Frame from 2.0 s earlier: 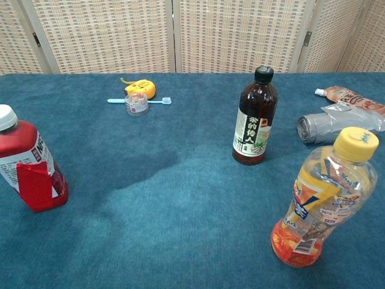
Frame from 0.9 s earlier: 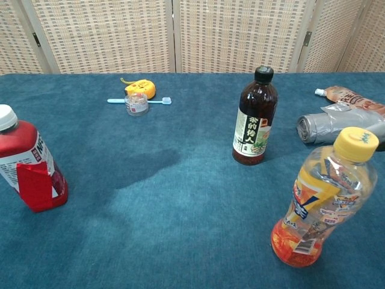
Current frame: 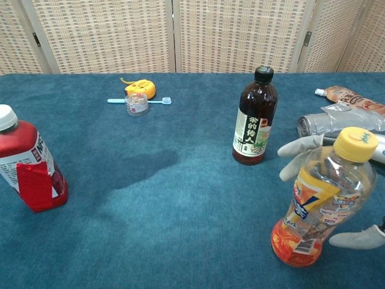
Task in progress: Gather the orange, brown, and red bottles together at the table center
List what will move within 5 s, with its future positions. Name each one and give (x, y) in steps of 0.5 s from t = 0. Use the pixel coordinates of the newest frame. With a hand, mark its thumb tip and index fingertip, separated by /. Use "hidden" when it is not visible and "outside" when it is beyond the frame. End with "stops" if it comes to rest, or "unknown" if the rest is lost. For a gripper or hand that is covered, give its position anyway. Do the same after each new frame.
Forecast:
orange bottle with yellow cap: (324, 198) (316, 194) (264, 168) (218, 152) (191, 138) (174, 131) (169, 122) stops
right robot hand: (330, 241)/(279, 153) (304, 226)/(285, 181) (250, 197)/(238, 156) (204, 176)/(200, 136) (177, 160)/(176, 122) (162, 152)/(161, 116) (156, 141)/(156, 107) (158, 141)/(158, 107) (161, 142)/(158, 101) (162, 137)/(153, 79) (162, 124)/(150, 54)

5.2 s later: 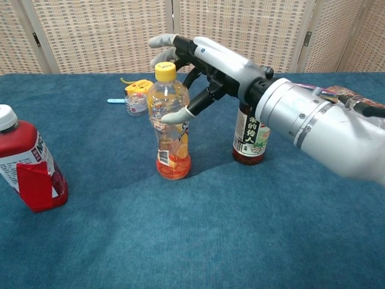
brown bottle with black cap: (254, 117) (254, 117) (254, 117) (254, 117) (254, 117) (254, 117) (254, 117) (254, 117) (255, 119) (244, 119) (229, 120)
right robot hand: (161, 119)/(149, 43) (185, 105)/(159, 26) (244, 90)/(211, 13) (301, 87)/(274, 13) (322, 107)/(308, 37) (302, 121)/(295, 62) (274, 134)/(272, 82) (250, 143)/(251, 95) (240, 143)/(250, 110) (229, 141)/(238, 109) (214, 141)/(223, 109)

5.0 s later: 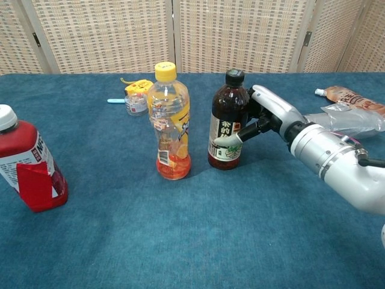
right robot hand: (214, 141)/(223, 109) (221, 143)/(221, 82) (246, 128)/(237, 62) (312, 129)/(283, 63) outside outside outside outside outside outside outside
left robot hand: outside outside outside outside outside outside outside outside outside (16, 180)/(34, 125) (28, 184)/(35, 143)

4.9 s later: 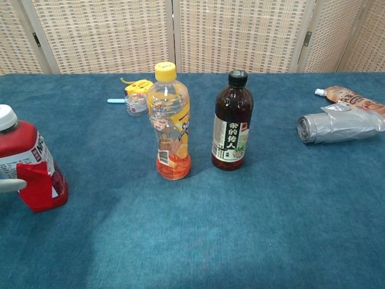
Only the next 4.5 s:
red bottle with white cap: (29, 160) (29, 168) (42, 151) (65, 144) (82, 141) (87, 140) stops
left robot hand: (26, 184)/(35, 141) (35, 187)/(36, 151) (52, 170)/(52, 136) (76, 163)/(75, 131) (93, 160)/(91, 127) (98, 158)/(96, 126) (100, 160)/(100, 125) (94, 161)/(99, 120) (65, 162)/(74, 108) (25, 161)/(38, 95)

